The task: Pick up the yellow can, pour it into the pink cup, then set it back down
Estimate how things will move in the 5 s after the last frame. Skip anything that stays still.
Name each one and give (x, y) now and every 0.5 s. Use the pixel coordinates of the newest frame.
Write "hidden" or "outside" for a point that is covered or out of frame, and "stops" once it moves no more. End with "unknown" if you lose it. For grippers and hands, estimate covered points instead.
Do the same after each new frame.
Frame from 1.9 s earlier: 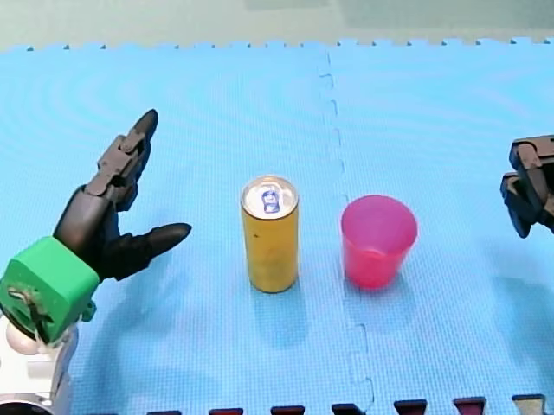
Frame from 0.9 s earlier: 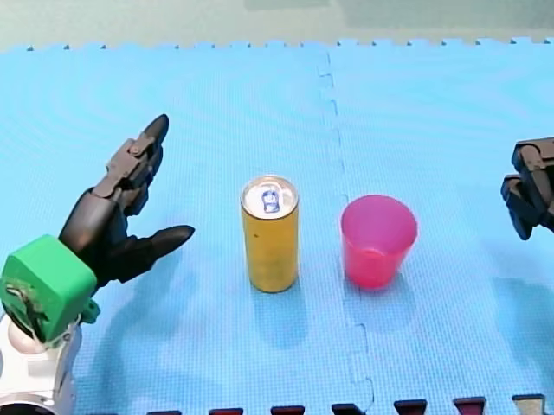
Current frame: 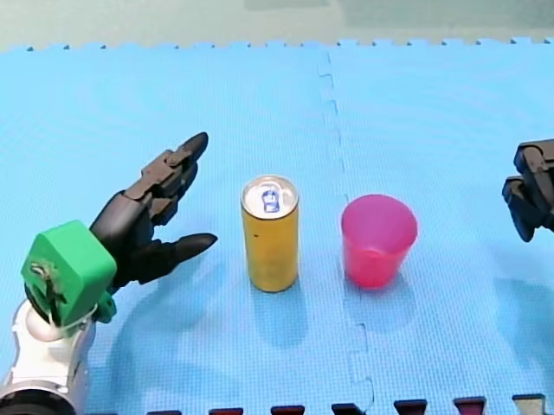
robot's left hand: (203, 193) (217, 196) (227, 204) (241, 209) (249, 212) (257, 220) (263, 223) (261, 218) (257, 211) (252, 204) (261, 212)
robot's right hand: (513, 209) (518, 210) (519, 209) (520, 208) (522, 208) (524, 206) (525, 208) (528, 210) (530, 211) stops

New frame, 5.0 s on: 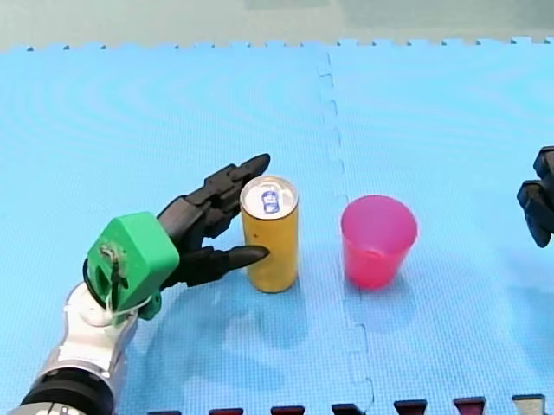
yellow can: (271, 235) (271, 235) (272, 234) (270, 229) (268, 225) (266, 223) (264, 221) (261, 220) (261, 220) (261, 221) (259, 205)
robot's left hand: (261, 212) (272, 219) (276, 218) (282, 208) (280, 212) (278, 215) (275, 208) (269, 208) (269, 208) (268, 211) (266, 191)

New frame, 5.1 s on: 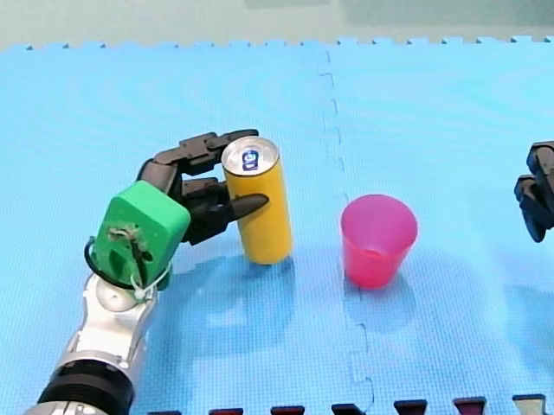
yellow can: (259, 201) (258, 198) (257, 179) (259, 159) (271, 137) (285, 133) (302, 131) (314, 129) (317, 127) (315, 126) (312, 124)
robot's left hand: (266, 190) (265, 188) (264, 165) (267, 150) (278, 129) (299, 119) (320, 126) (330, 131) (336, 132) (329, 136) (323, 136)
robot's right hand: (524, 210) (523, 211) (519, 211) (515, 210) (515, 209) (513, 206) (509, 207) (515, 205) (513, 210) stops

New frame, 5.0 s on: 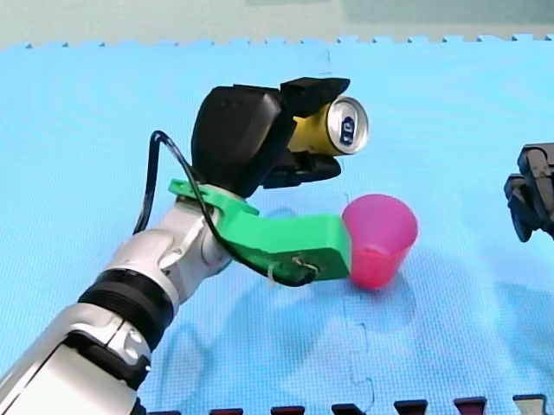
yellow can: (312, 124) (313, 118) (316, 116) (318, 115) (313, 116) (295, 116) (283, 131) (270, 156) (270, 166) (266, 169) (252, 176)
robot's left hand: (323, 136) (324, 125) (327, 118) (328, 120) (321, 123) (304, 116) (299, 124) (279, 150) (278, 158) (271, 160) (259, 163)
robot's right hand: (512, 211) (511, 211) (512, 211) (513, 212) (514, 212) (516, 214) (519, 214) (521, 214) stops

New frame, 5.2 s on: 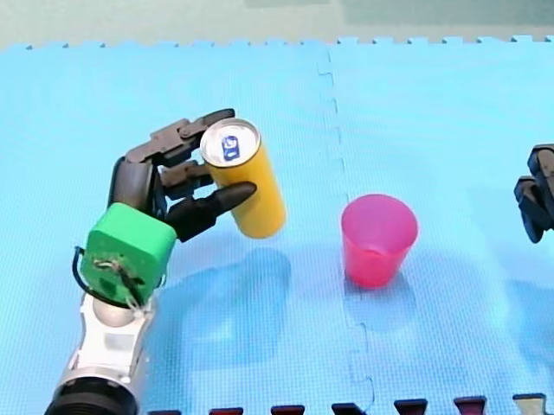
yellow can: (245, 179) (208, 191) (204, 202) (201, 212) (203, 215) (206, 218) (210, 218) stops
robot's left hand: (251, 170) (204, 175) (195, 182) (208, 201) (211, 206) (215, 208) (213, 211) (199, 212) (195, 213) (192, 211) (180, 209)
robot's right hand: (524, 211) (527, 211) (533, 210) (537, 209) (539, 208) (542, 208) stops

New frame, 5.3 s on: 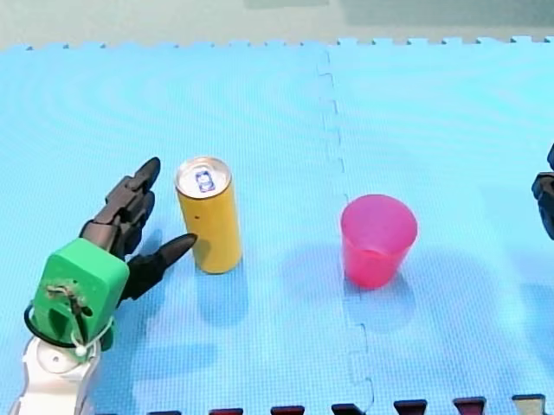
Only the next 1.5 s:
robot's left hand: (173, 210) (158, 220) (149, 220) (149, 220)

